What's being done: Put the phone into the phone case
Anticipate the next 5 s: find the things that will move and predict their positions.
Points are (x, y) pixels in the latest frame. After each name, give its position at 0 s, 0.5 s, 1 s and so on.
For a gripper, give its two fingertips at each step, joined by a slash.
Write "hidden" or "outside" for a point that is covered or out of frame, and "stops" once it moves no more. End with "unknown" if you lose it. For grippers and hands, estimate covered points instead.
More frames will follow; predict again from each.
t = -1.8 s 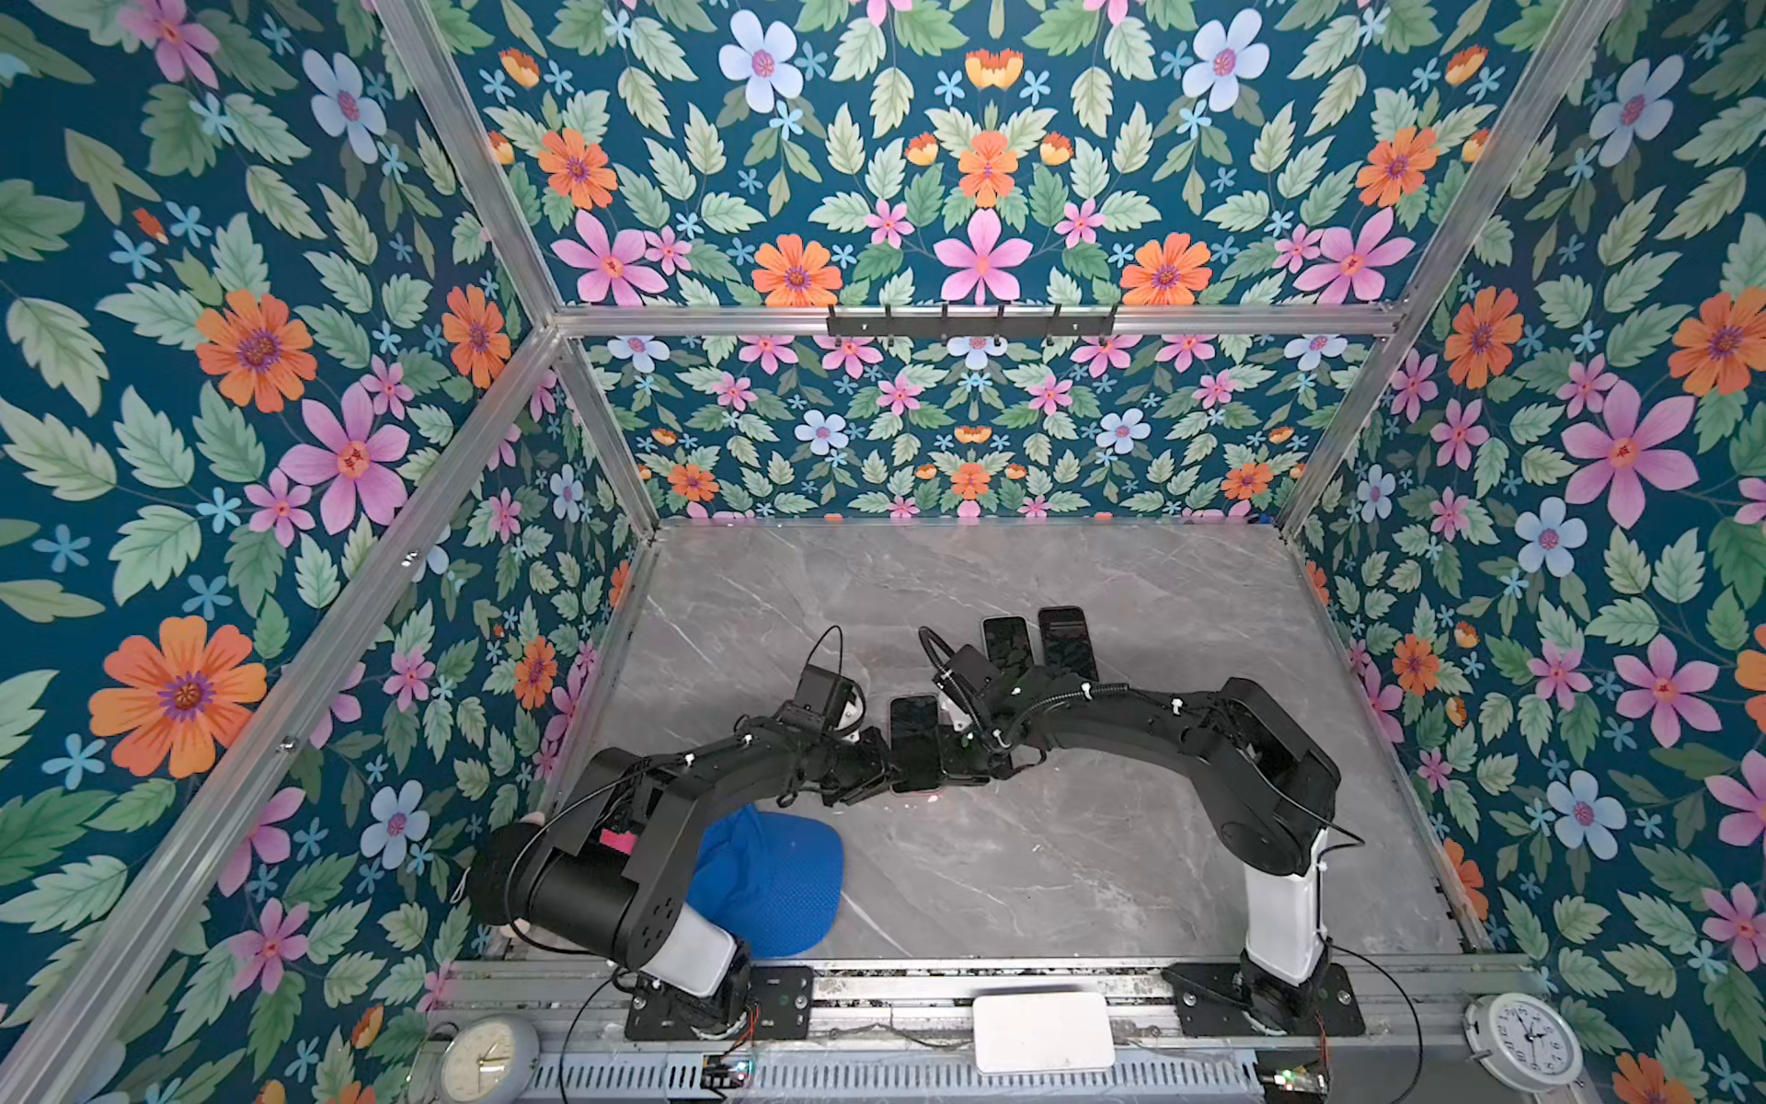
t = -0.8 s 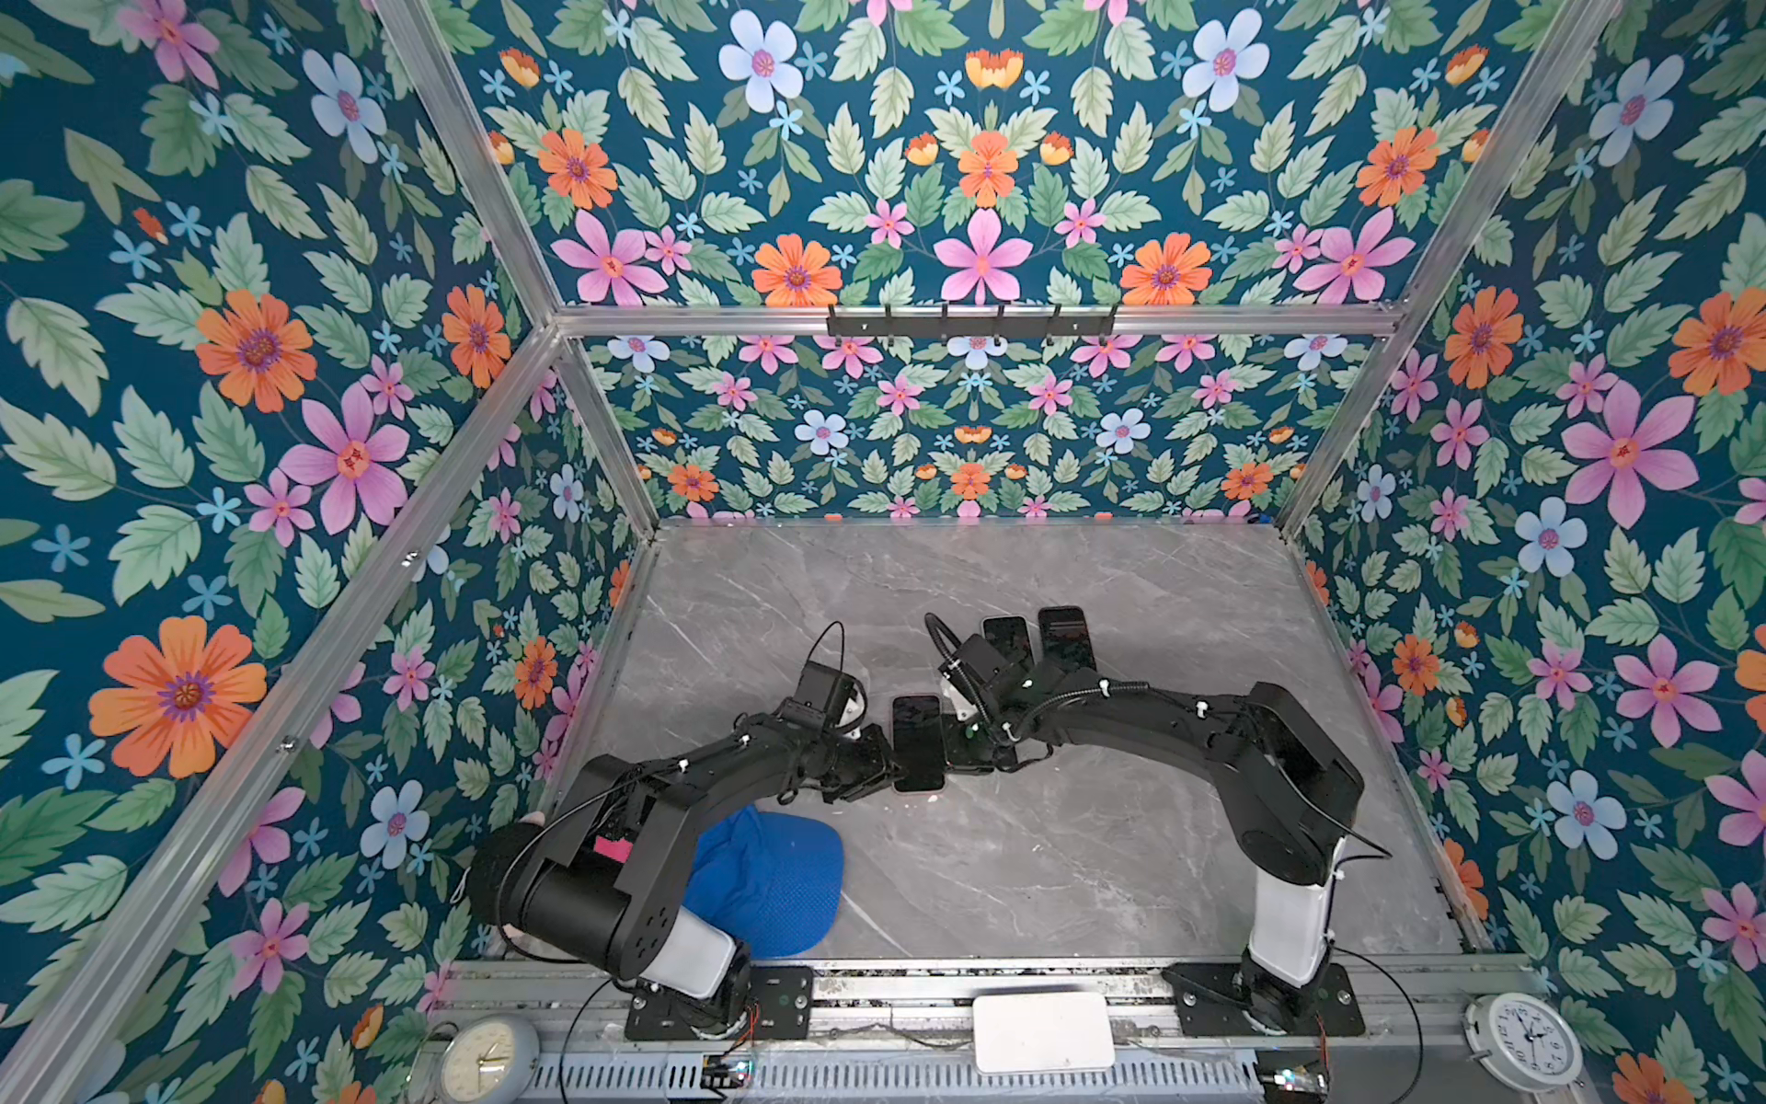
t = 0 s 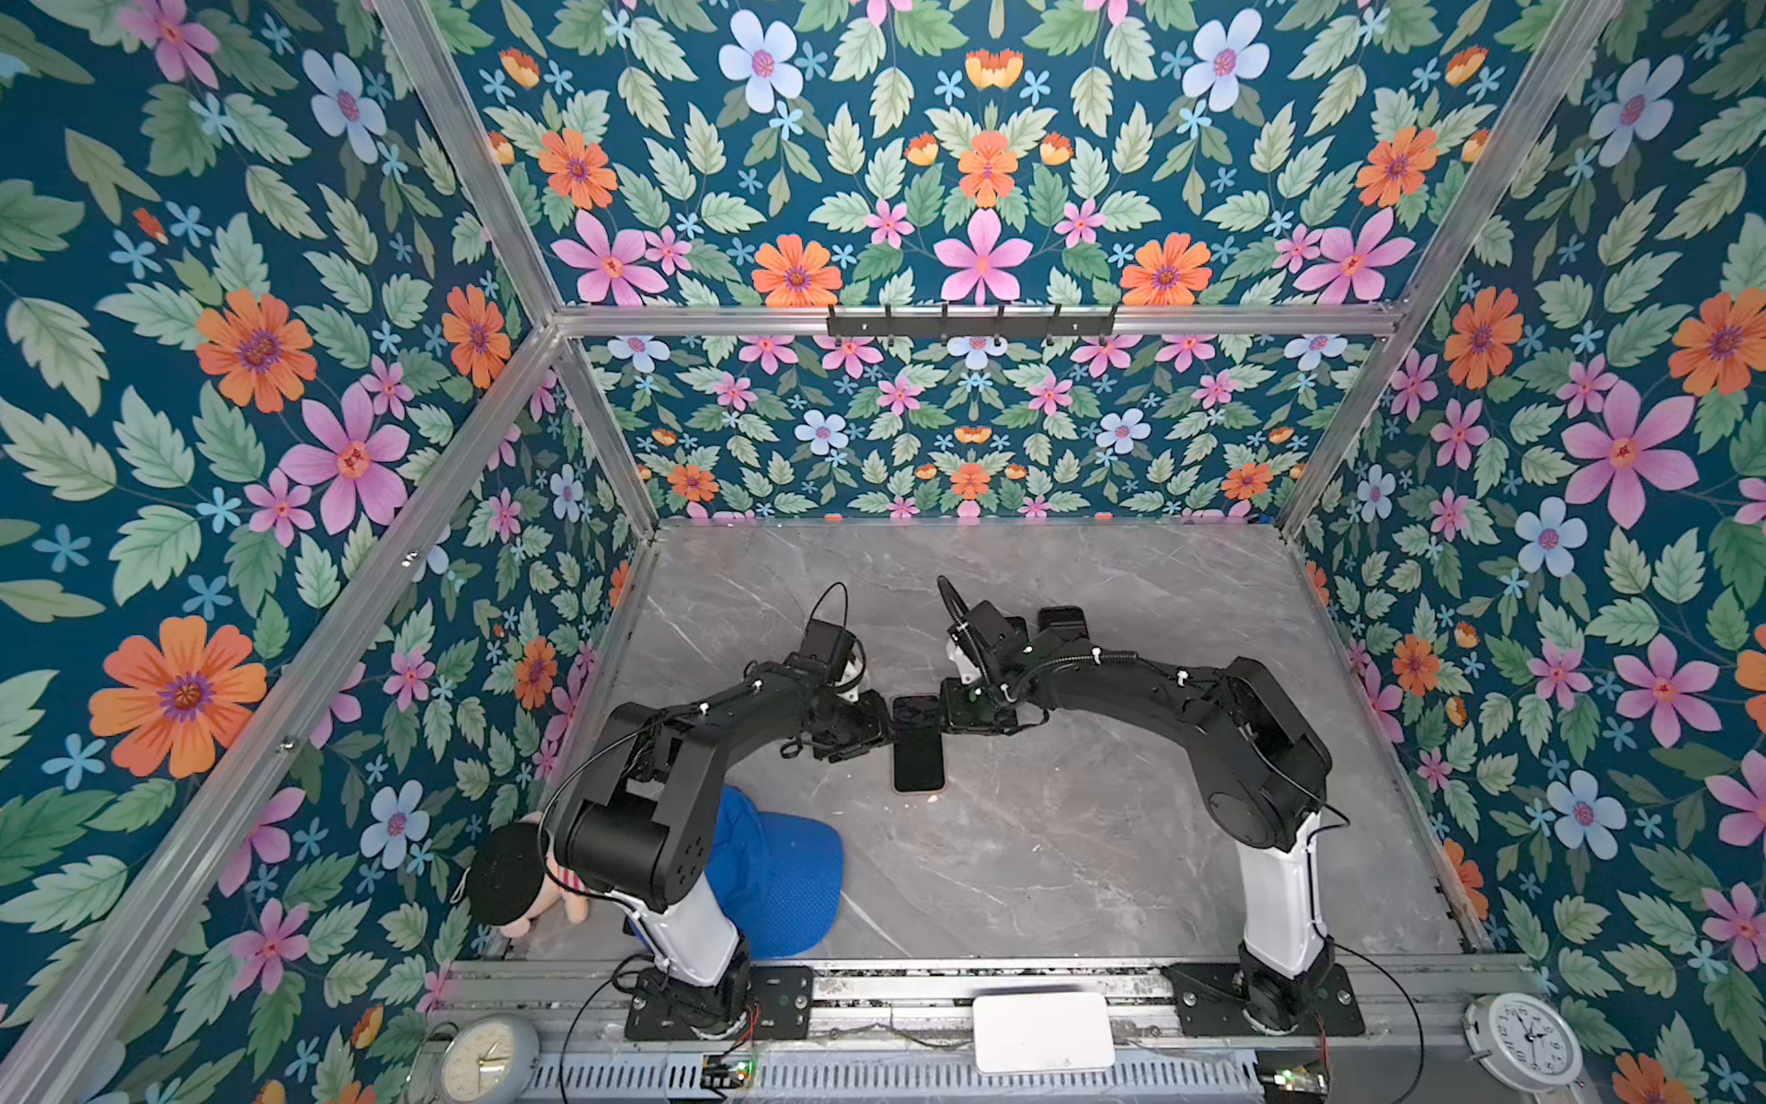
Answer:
left gripper: (897, 737)/(888, 707) (900, 734)/(894, 701) (900, 734)/(891, 704) (897, 734)/(891, 704) (901, 714)/(893, 686) (902, 707)/(894, 680) (900, 708)/(892, 681) (900, 709)/(891, 682) (900, 709)/(891, 682) (904, 723)/(910, 697) (885, 757)/(954, 751)
right gripper: (935, 729)/(944, 693) (938, 731)/(941, 696) (944, 731)/(944, 693) (944, 729)/(946, 693) (937, 715)/(944, 682) (931, 705)/(937, 675) (935, 706)/(939, 673) (939, 706)/(942, 673) (941, 704)/(943, 671) (964, 715)/(970, 682) (1001, 753)/(1001, 719)

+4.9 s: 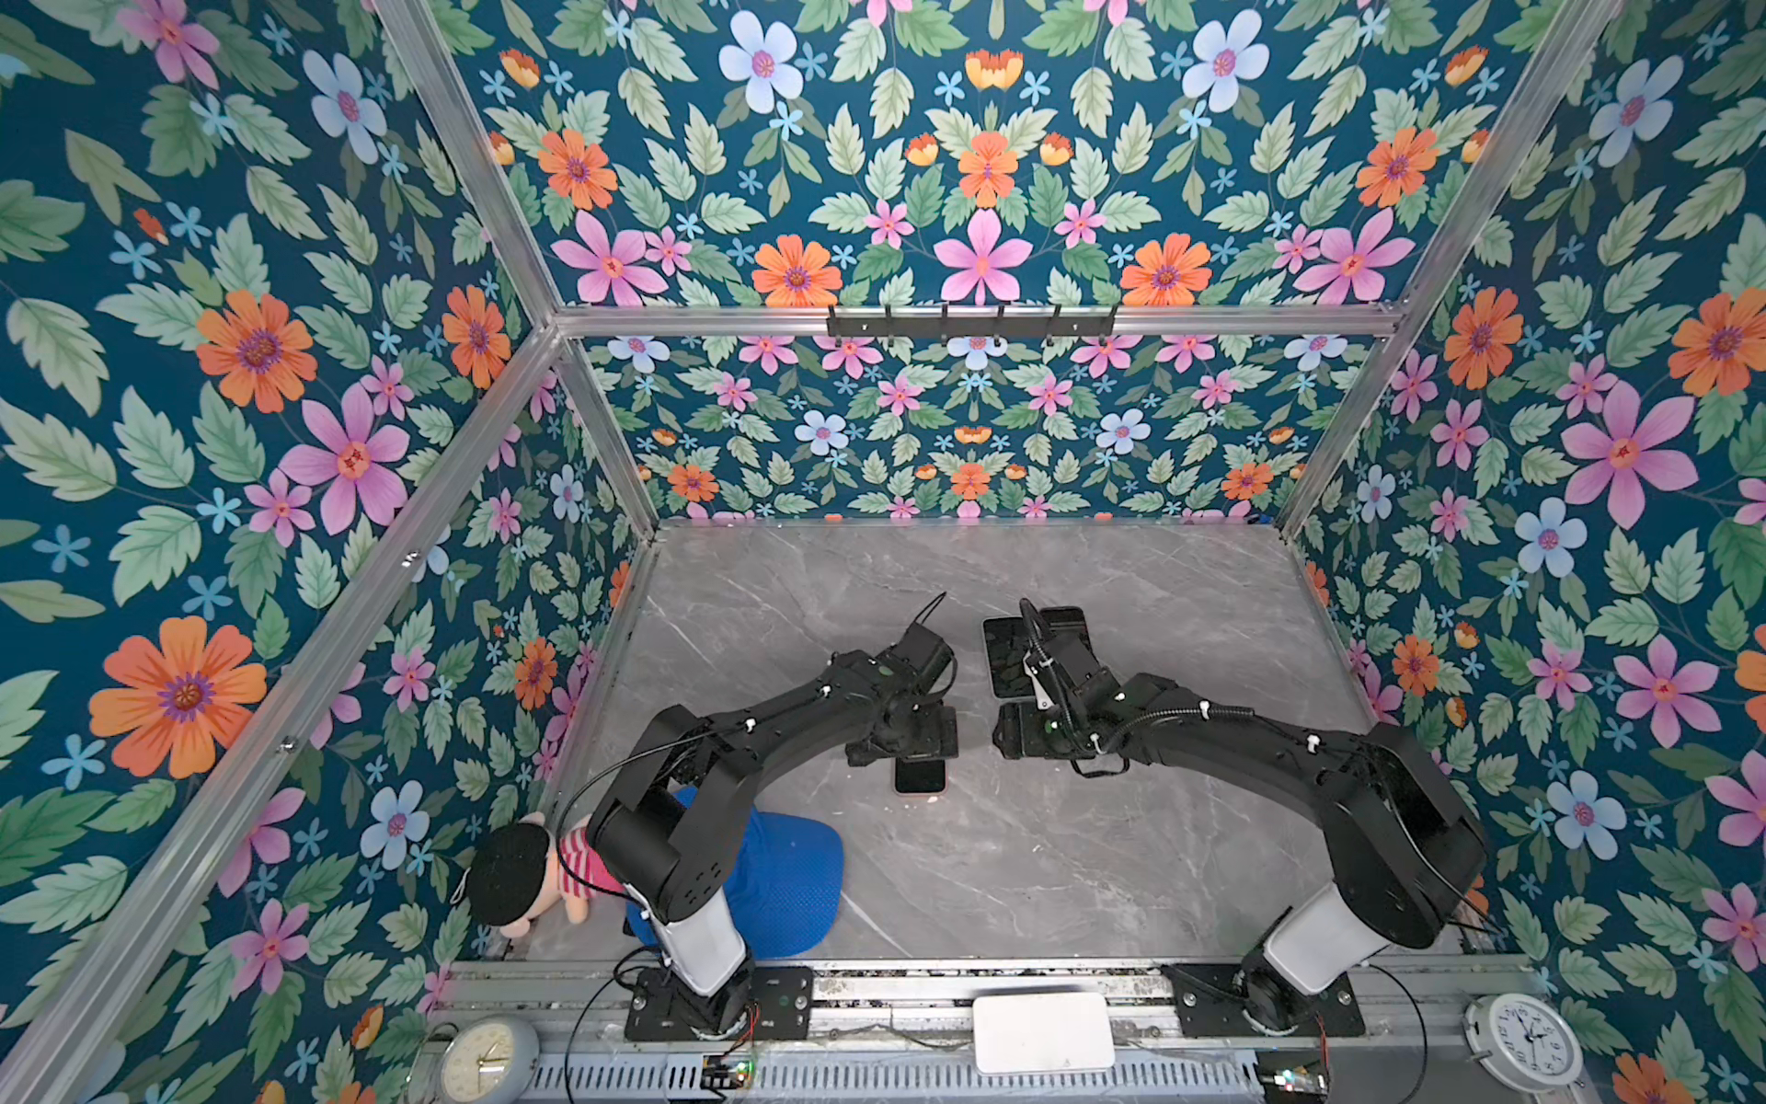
black smartphone: (919, 742) (919, 742) (912, 740) (923, 724) (939, 692) (943, 664) stops
dark phone case: (919, 745) (919, 745) (912, 743) (923, 725) (939, 692) (943, 664) stops
left gripper: (888, 753)/(952, 748) (872, 770)/(960, 762) (877, 768)/(949, 762) (890, 750)/(959, 744) (906, 719)/(975, 711) (911, 691)/(976, 683) (910, 685)/(975, 679) (908, 687)/(979, 679) (908, 689)/(981, 679) (907, 694)/(967, 679) (906, 704)/(929, 679)
right gripper: (999, 751)/(999, 718) (1007, 762)/(1007, 726) (1019, 764)/(1019, 728) (1027, 763)/(1027, 727) (1035, 761)/(1035, 723) (1038, 756)/(1038, 720) (1038, 753)/(1038, 718) (1038, 753)/(1040, 718) (1038, 752)/(1040, 716) (1067, 751)/(1069, 714) (1142, 751)/(1142, 713)

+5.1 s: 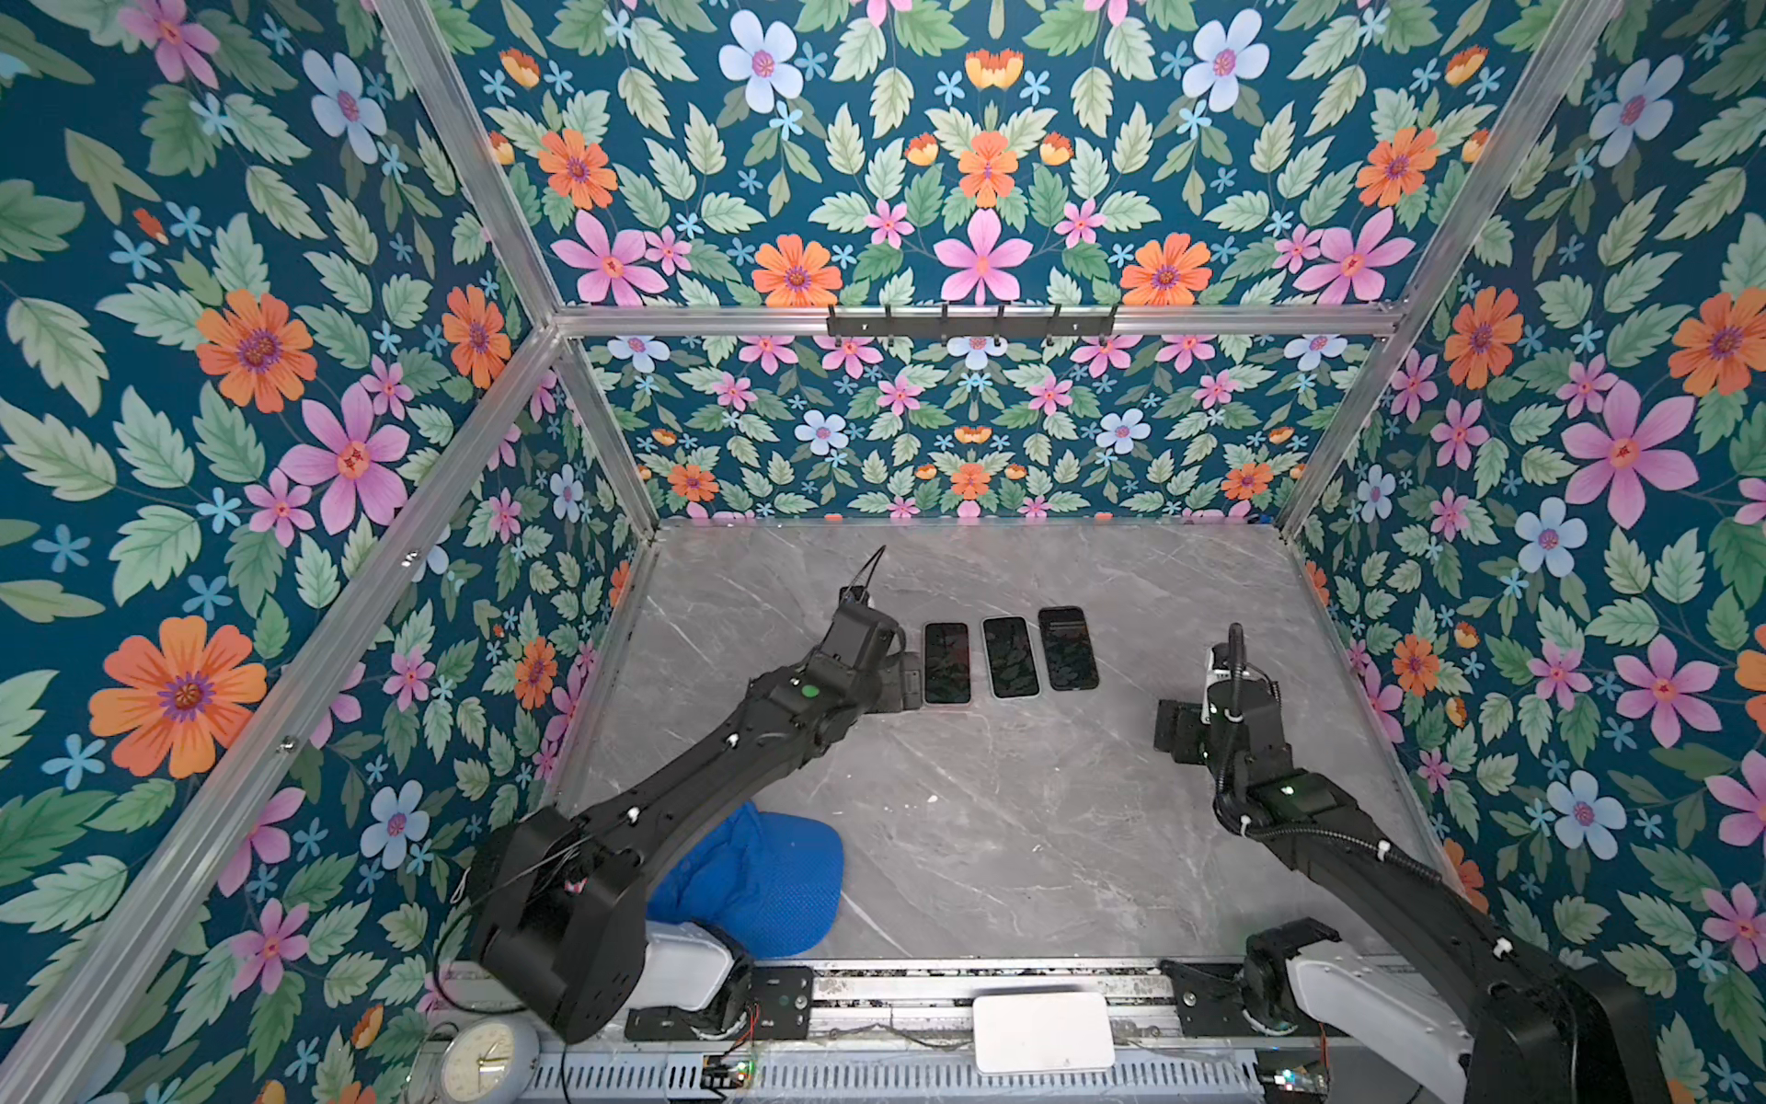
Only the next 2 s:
left gripper: (905, 707)/(919, 679) (843, 716)/(859, 688) (769, 743)/(785, 709) (765, 733)/(781, 698) (767, 729)/(784, 696)

